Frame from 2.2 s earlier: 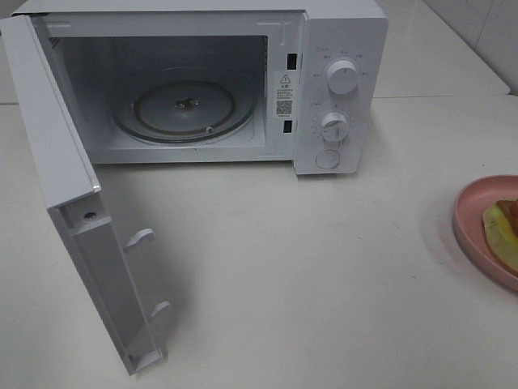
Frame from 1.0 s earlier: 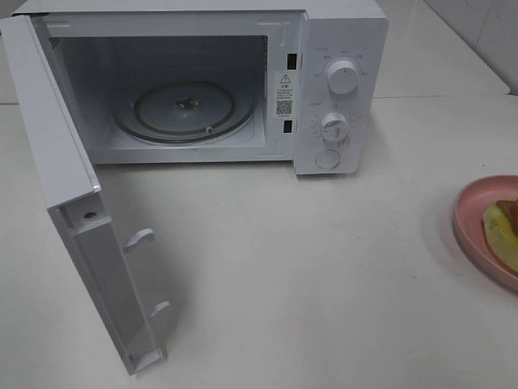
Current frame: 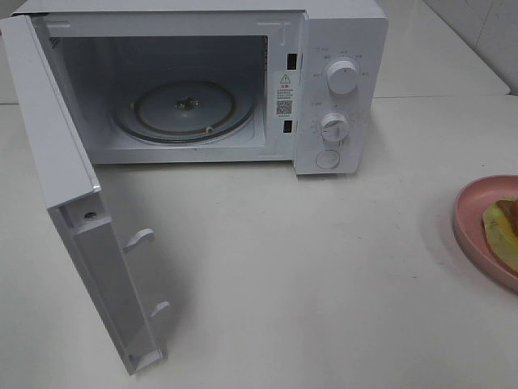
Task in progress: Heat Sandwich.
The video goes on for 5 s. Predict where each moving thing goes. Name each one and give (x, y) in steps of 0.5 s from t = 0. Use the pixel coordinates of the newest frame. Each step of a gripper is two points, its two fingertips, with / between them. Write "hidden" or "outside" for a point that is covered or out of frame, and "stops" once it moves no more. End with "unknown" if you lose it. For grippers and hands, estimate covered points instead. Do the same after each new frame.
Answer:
white microwave door: (79, 185) (79, 185) (79, 185) (79, 185) (79, 185) (79, 185) (79, 185) (118, 157) (157, 130) (166, 108) (166, 103)
black robot gripper: outside outside outside outside outside outside outside outside (171, 168)/(172, 155) (236, 152)/(238, 139) (281, 128)/(285, 115)

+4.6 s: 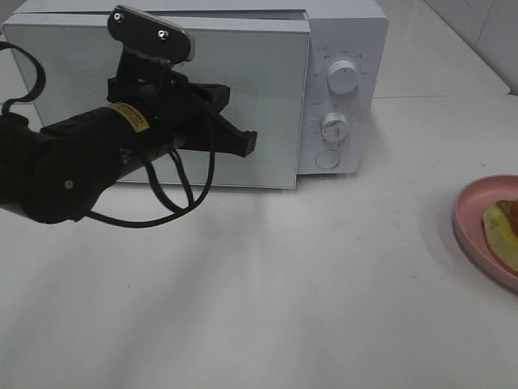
black robot gripper: (252, 148)/(255, 135) (288, 123)/(292, 110) (307, 112)/(310, 100) (307, 111)/(311, 100) (305, 134)/(309, 122) (303, 162)/(309, 149) (272, 240)/(281, 228) (192, 246)/(203, 236) outside outside outside

